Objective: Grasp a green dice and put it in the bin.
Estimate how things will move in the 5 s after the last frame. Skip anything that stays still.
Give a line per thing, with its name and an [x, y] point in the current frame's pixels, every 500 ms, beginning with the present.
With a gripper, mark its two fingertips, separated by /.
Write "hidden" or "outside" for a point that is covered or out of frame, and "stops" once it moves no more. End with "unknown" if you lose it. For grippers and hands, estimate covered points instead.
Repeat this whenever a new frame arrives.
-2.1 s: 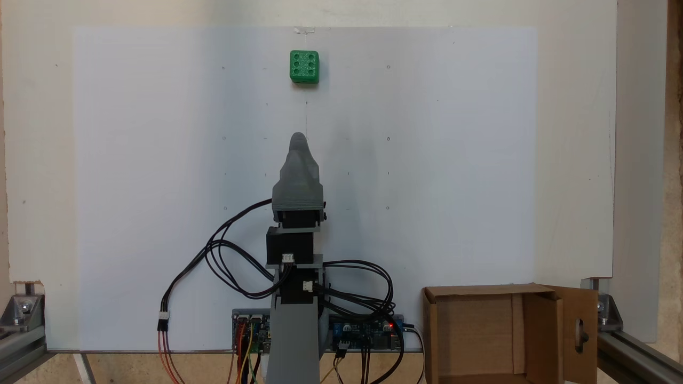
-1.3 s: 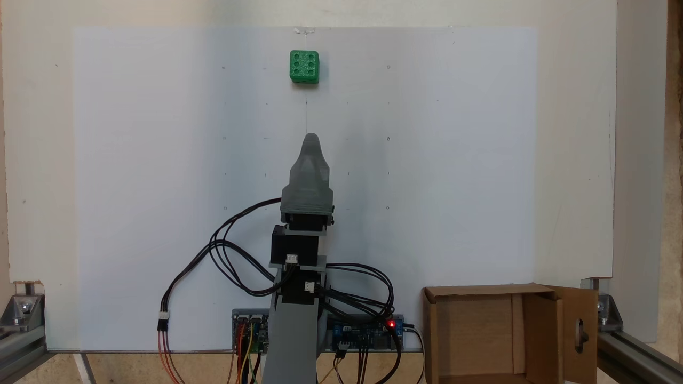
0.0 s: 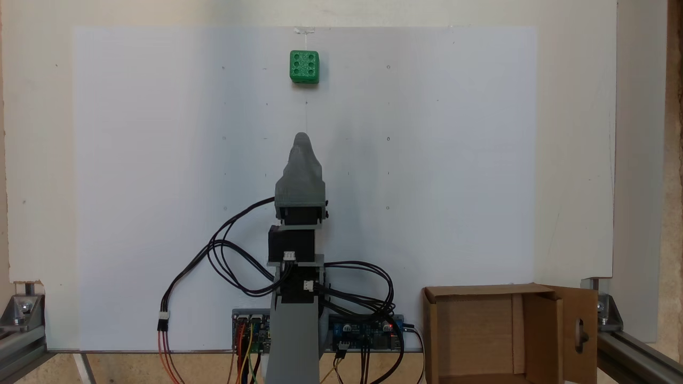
gripper: [296, 150]/[298, 142] [302, 97]/[303, 115] [305, 92]/[304, 127] [299, 86]/[296, 134] [310, 56]/[303, 104] [315, 41]/[308, 89] [308, 33]/[302, 82] [304, 36]/[299, 82] [305, 29]/[300, 75] [310, 31]/[303, 75] [311, 33]/[304, 76]

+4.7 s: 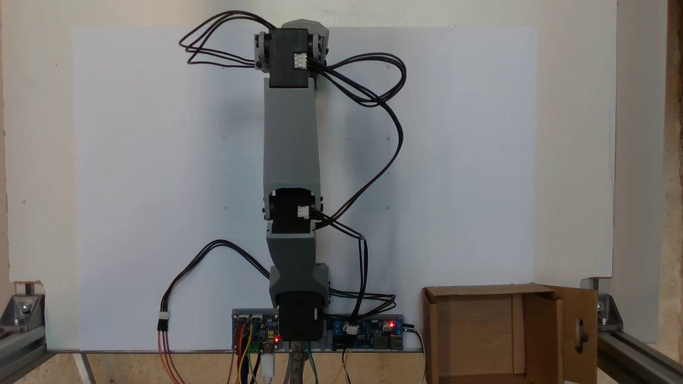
gripper: [311, 31]/[304, 75] [311, 31]/[304, 75] [311, 34]/[303, 77] [310, 31]/[303, 73] [310, 38]/[303, 78] [310, 42]/[303, 81] [313, 42]/[306, 81] [315, 45]/[308, 80] [313, 60]/[309, 80] [322, 53]/[316, 77] [390, 83]/[377, 104]

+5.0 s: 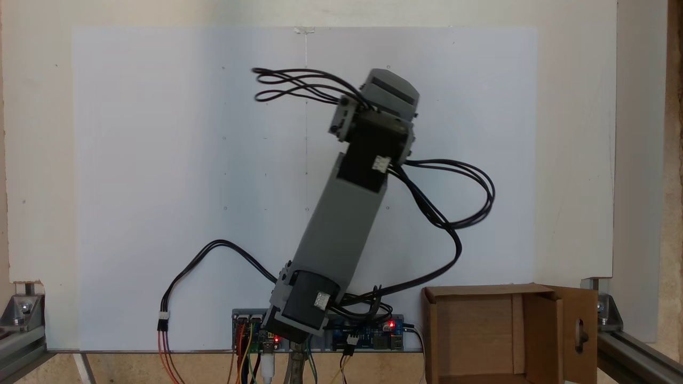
green dice: hidden [497, 239] [496, 335] [502, 353] hidden hidden [497, 362] stops
gripper: [390, 83]/[377, 104] [523, 232]/[498, 241] [531, 357]/[505, 357] [521, 352]/[498, 352] [538, 343]/[496, 345] [597, 251]/[544, 254] [376, 38]/[357, 86] [264, 89]/[270, 125] [294, 76]/[294, 98] [295, 91]/[295, 98] [303, 133]/[302, 120]

